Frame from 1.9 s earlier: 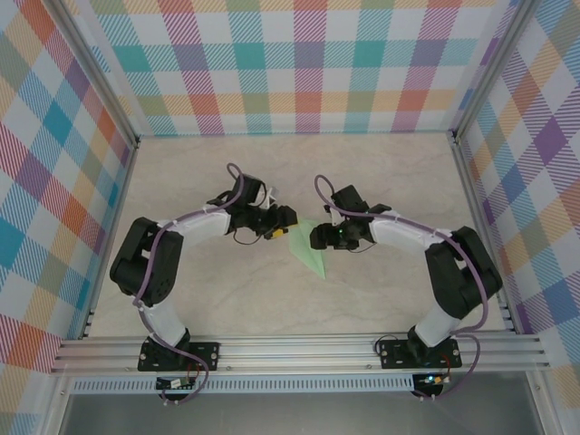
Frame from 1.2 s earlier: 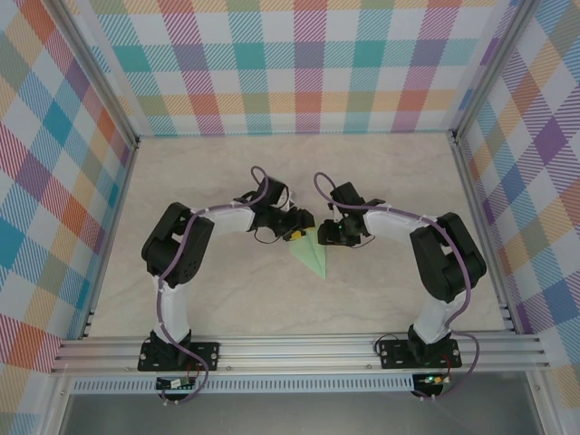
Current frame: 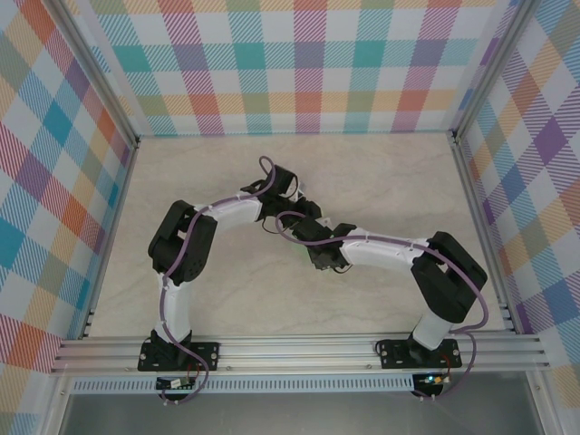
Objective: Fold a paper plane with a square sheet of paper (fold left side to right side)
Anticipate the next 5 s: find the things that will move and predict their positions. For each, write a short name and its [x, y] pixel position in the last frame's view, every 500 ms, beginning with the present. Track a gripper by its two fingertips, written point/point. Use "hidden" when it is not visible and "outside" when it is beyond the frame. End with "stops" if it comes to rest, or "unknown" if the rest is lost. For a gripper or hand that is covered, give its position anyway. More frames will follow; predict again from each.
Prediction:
light green paper: [311, 240] [312, 235] [324, 229] [329, 203] [335, 177] [330, 170] [330, 169] [332, 171] [332, 183] [331, 205] [329, 227]
robot's left gripper: [315, 225]/[322, 221] [291, 212]/[303, 204] [254, 209]/[271, 198] [256, 206]/[272, 196] [306, 200]/[318, 192] [320, 186]/[328, 178] [322, 181]/[328, 174] [323, 177]/[327, 173] [325, 173]/[325, 173] [319, 186]/[319, 186] [322, 222]/[322, 222]
robot's right gripper: [324, 256]/[333, 253] [329, 254]/[332, 253] [341, 243]/[341, 243] [348, 204]/[348, 204] [342, 197]/[342, 197] [334, 199]/[334, 199] [333, 200]/[333, 200] [334, 202]/[335, 203] [334, 204]/[334, 206] [351, 208]/[361, 216] [354, 221]/[370, 228]

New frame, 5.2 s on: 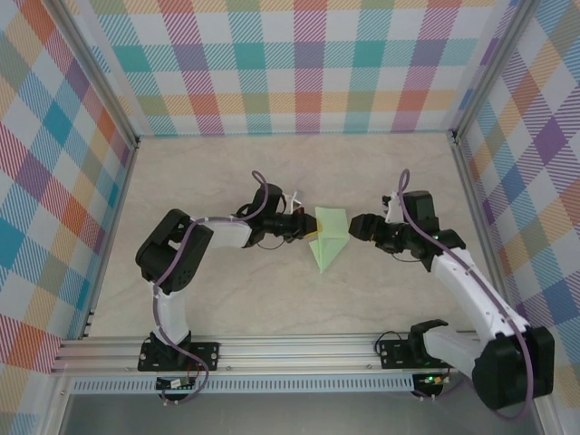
light green paper: [329, 236] [321, 242] [320, 240] [320, 240] [318, 240] [313, 239] [309, 238] [309, 238] [306, 240] stops
robot's left gripper: [322, 229]/[322, 229] [306, 238]/[312, 234] [291, 221]/[300, 217] [332, 253]/[339, 252] [317, 256]/[324, 254] [303, 259]/[309, 257] [303, 256]/[308, 254] [301, 258]/[305, 256] [297, 259]/[300, 258] [293, 250]/[301, 249] [298, 257]/[313, 264]
robot's right gripper: [349, 228]/[366, 236] [345, 241]/[361, 249] [350, 244]/[367, 251] [367, 243]/[383, 250] [367, 246]/[383, 252] [347, 246]/[361, 253] [323, 229]/[336, 236] [314, 229]/[326, 236] [310, 231]/[317, 234] [318, 235]/[318, 235] [317, 235]/[317, 235]

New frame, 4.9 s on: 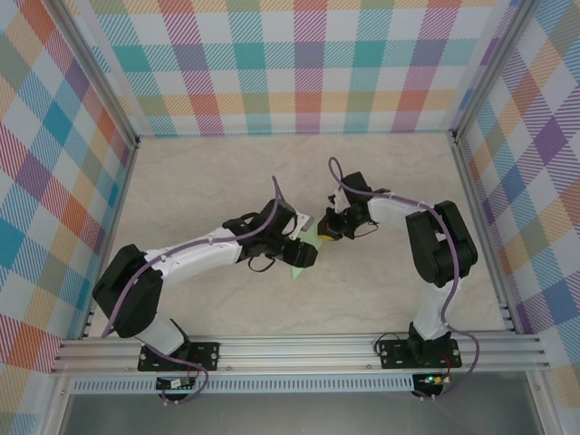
robot's left gripper: [300, 252]/[314, 258] [297, 258]/[315, 270] [298, 257]/[311, 267] [300, 260]/[307, 266] [301, 263]/[304, 266] [301, 264]/[304, 266] [298, 262]/[300, 263] [299, 262]/[301, 263] [298, 262]/[303, 263] [297, 255]/[309, 259] [282, 242]/[294, 241]
robot's right gripper: [317, 236]/[317, 236] [317, 236]/[317, 236] [316, 236]/[316, 236] [315, 235]/[315, 235] [315, 234]/[320, 236] [336, 228]/[347, 233] [319, 249]/[329, 253] [311, 243]/[319, 247] [304, 242]/[313, 246] stops

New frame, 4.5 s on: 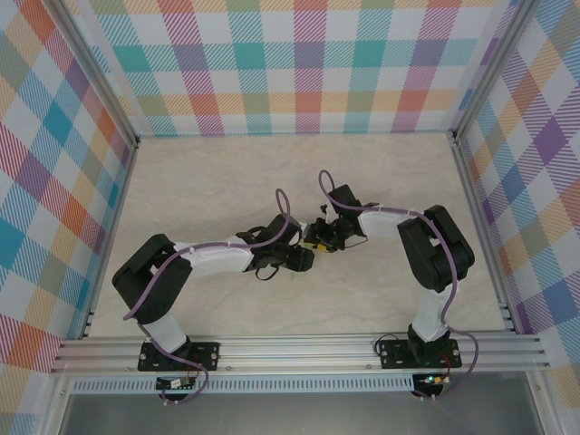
robot's left gripper: [297, 255]/[309, 259] [282, 241]/[294, 241] [291, 241]/[298, 238] [297, 238]/[301, 236] [297, 241]/[300, 239] [296, 241]/[296, 241] stops
robot's right gripper: [305, 243]/[313, 247] [305, 243]/[313, 247] [305, 243]/[313, 247] [305, 243]/[313, 247] [305, 243]/[313, 247] [305, 243]/[313, 247] [309, 237]/[320, 243] [300, 211]/[316, 222] [296, 214]/[313, 226] stops

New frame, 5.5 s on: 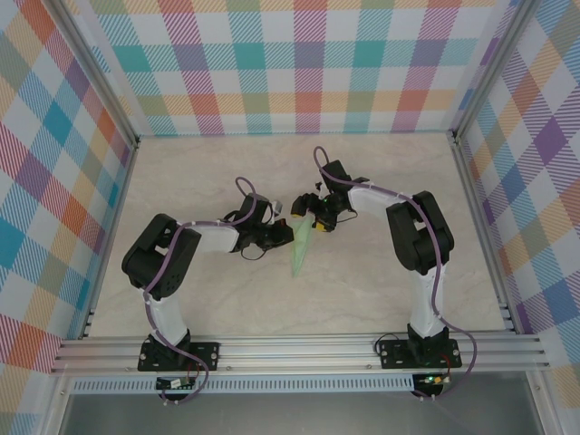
robot's left gripper: [293, 237]/[293, 237] [292, 240]/[292, 240] [292, 240]/[292, 240] [293, 240]/[293, 240] [293, 240]/[293, 240] [294, 240]/[294, 240] [294, 240]/[294, 240] [294, 240]/[294, 240] [289, 231]/[296, 229] [301, 246]/[303, 245] [304, 258]/[306, 257]
robot's right gripper: [293, 217]/[312, 227] [293, 217]/[312, 227] [293, 216]/[312, 226] [297, 214]/[304, 218] [293, 229]/[299, 232] [298, 232]/[302, 234] [302, 234]/[303, 235] stops

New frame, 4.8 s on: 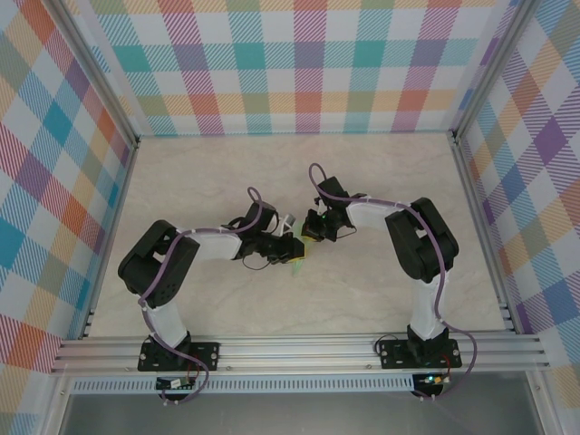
robot's left gripper: [305, 257]/[307, 256] [303, 261]/[306, 260] [301, 264]/[303, 264] [298, 269]/[299, 269] [287, 281]/[289, 280] [285, 263]/[289, 262] [286, 269]/[295, 267] [293, 270]/[296, 269] [296, 266]/[296, 266] stops
robot's right gripper: [304, 237]/[304, 237] [304, 237]/[304, 237] [304, 237]/[304, 237] [305, 238]/[305, 238] [304, 241]/[304, 241] [304, 240]/[304, 240] [304, 240]/[304, 240] [303, 240]/[304, 240] [313, 223]/[324, 228] [304, 223]/[319, 231] [300, 220]/[315, 229]

